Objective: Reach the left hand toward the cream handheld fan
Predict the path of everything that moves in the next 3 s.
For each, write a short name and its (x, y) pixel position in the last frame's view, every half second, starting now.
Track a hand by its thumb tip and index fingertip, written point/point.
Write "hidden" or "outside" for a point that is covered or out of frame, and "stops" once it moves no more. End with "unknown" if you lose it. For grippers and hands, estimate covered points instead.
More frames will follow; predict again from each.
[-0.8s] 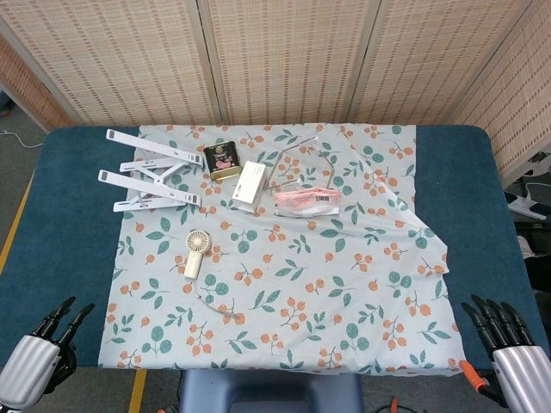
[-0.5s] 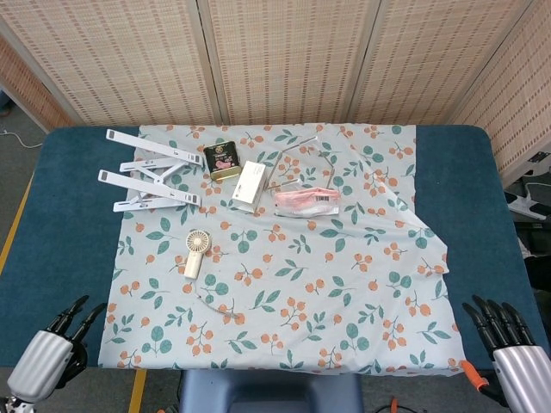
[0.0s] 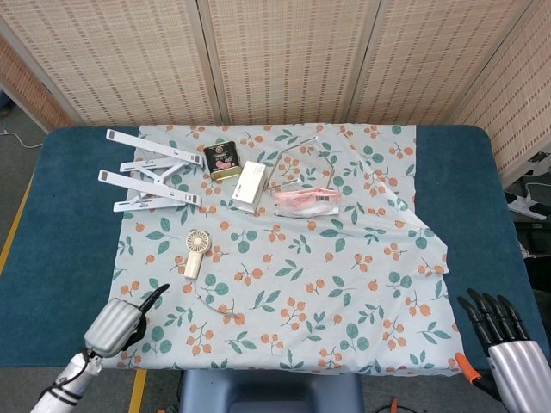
left robot hand: (143, 320)/(169, 285) (163, 298)/(185, 267) (175, 285)/(195, 256) (176, 283)/(196, 253) (175, 282)/(195, 253) (170, 283)/(191, 251) (164, 283)/(187, 249)
right robot hand: (457, 354)/(458, 298) (459, 345)/(460, 290) (460, 342)/(461, 288) (462, 342)/(462, 288) (462, 343)/(463, 288) (462, 345)/(463, 290) (461, 348)/(461, 293)

